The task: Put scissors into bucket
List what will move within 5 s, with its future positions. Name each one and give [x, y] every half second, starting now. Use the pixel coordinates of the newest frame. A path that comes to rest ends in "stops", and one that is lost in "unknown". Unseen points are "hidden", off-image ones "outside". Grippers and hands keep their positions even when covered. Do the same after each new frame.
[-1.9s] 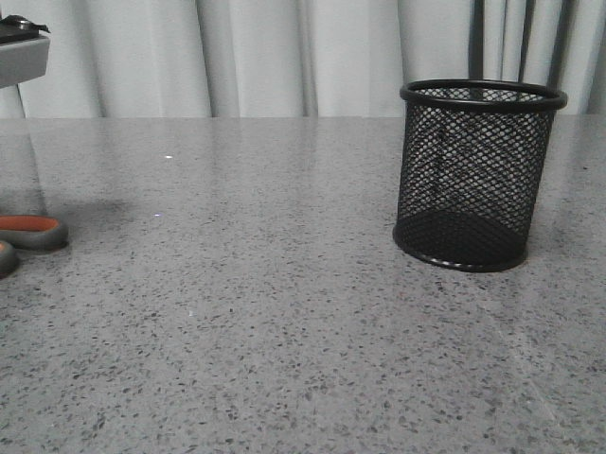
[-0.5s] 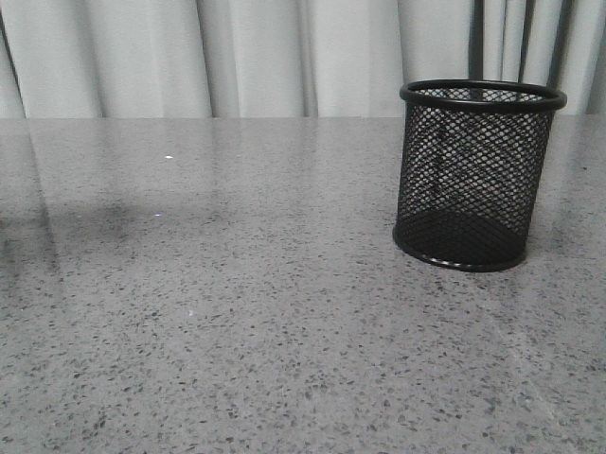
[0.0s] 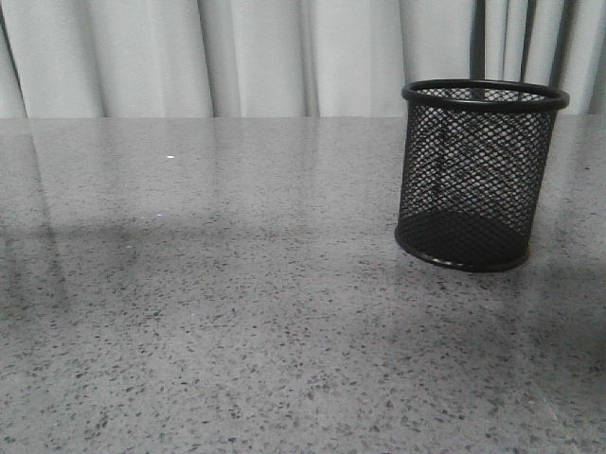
grey and orange scissors: hidden hidden hidden hidden hidden [241, 8] [472, 5] [496, 55] [467, 74] [532, 98] [532, 98]

